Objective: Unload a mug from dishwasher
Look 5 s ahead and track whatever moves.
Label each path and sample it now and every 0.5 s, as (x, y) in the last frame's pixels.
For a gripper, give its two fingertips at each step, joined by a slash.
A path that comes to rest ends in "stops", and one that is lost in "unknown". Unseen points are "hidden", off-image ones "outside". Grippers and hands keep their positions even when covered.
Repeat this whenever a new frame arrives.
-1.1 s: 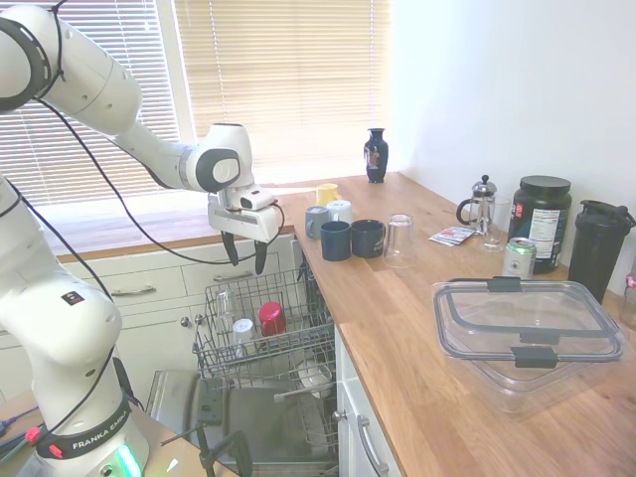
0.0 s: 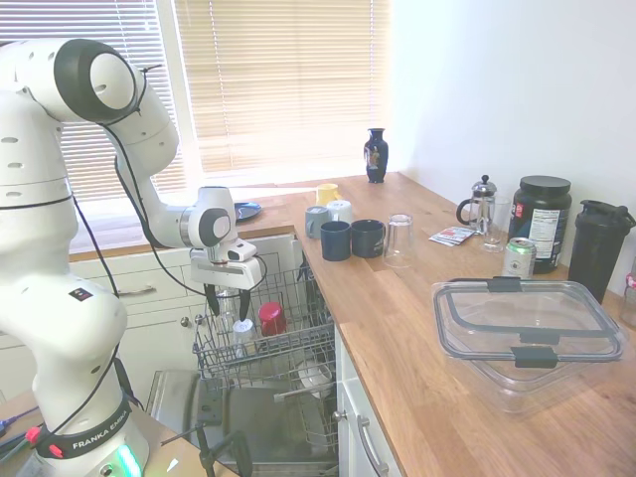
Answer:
white patterned mug: (244, 338) (244, 338) (244, 338) (244, 338) (244, 338) (244, 338) (244, 338) (246, 339) (257, 336) (268, 333) (269, 321)
grey wire dishwasher rack: (266, 329) (266, 329) (266, 329) (266, 329) (266, 329) (266, 329) (266, 329) (268, 329) (276, 327) (281, 326) (283, 326)
red mug: (272, 319) (272, 319) (272, 319) (272, 319) (272, 319) (272, 319) (272, 319) (273, 319) (281, 317) (286, 315) (288, 315)
gripper: (243, 318)/(218, 314) (238, 329)/(213, 326) (240, 332)/(215, 329) (245, 336)/(220, 333) (245, 344)/(219, 341) (246, 350)/(221, 346) (250, 351)/(224, 348) (249, 355)/(225, 351) (248, 354)/(233, 351) (257, 349)/(254, 348) (260, 335)/(259, 335)

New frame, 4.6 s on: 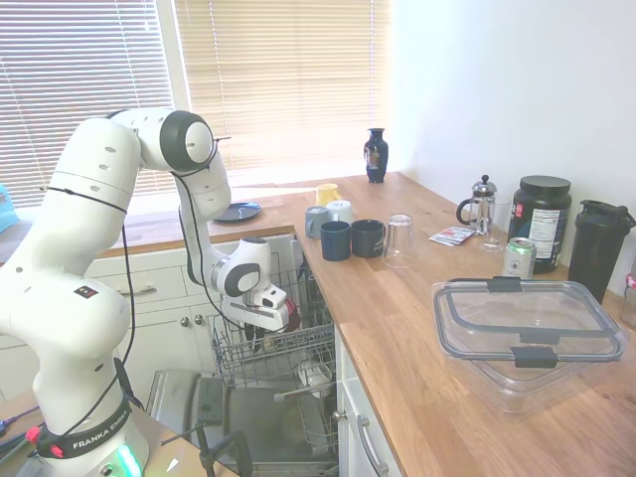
white patterned mug: (270, 332) (269, 318) (269, 303) (279, 279) (294, 257) (314, 264) (330, 261) (339, 258) (344, 259) stops
gripper: (256, 348)/(254, 347) (260, 332)/(258, 331) (261, 314)/(260, 314) (268, 283)/(266, 283) (288, 273)/(286, 272) (305, 279)/(304, 278) (323, 275)/(321, 275) (329, 271)/(328, 271) (334, 274)/(332, 273) stops

